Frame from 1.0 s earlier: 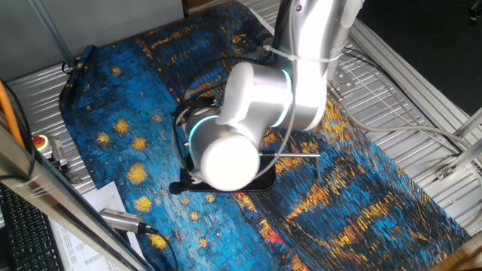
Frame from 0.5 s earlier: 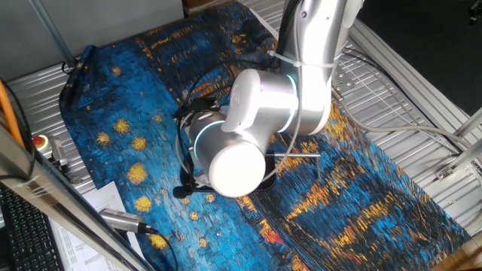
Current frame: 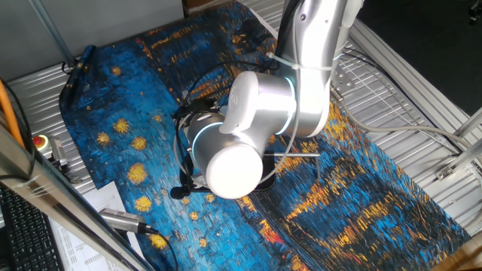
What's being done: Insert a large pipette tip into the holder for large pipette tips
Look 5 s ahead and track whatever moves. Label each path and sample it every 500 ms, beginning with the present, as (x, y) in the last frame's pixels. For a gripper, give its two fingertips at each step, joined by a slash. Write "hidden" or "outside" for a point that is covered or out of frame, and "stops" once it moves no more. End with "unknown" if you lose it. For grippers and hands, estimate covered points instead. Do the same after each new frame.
large translucent pipette tip: (190, 106) (190, 106) (190, 106) (190, 106) (191, 106) (191, 106) (191, 105) (191, 107) (196, 112) stops

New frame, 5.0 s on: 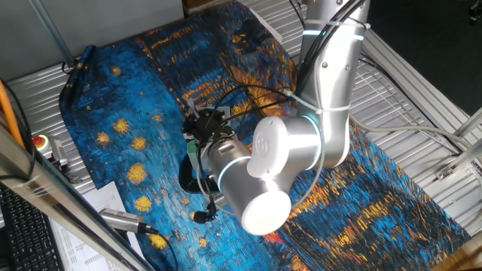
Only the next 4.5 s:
large translucent pipette tip: (197, 114) hidden hidden hidden (204, 138) stops
gripper: (195, 109)/(192, 110) (196, 109)/(191, 111) (196, 104)/(189, 106) (191, 95)/(184, 97) (182, 87)/(182, 87) (181, 83)/(181, 83) (178, 77)/(178, 77) (175, 69)/(175, 69) (173, 64)/(173, 64) (172, 63)/(172, 63)

